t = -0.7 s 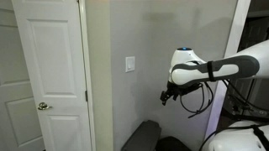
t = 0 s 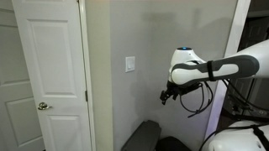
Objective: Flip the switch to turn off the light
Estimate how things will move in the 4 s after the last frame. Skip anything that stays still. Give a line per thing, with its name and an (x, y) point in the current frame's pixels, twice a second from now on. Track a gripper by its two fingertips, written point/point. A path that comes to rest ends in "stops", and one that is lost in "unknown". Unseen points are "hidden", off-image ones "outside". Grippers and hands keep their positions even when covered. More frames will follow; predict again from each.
black robot gripper: (163, 104)/(164, 104) (155, 93)/(156, 93) (147, 82)/(147, 81) (139, 71)/(140, 71) (135, 64)/(136, 64) (133, 62)/(134, 62) (138, 68)/(139, 67) (143, 74)/(144, 73) (146, 77)/(147, 77)

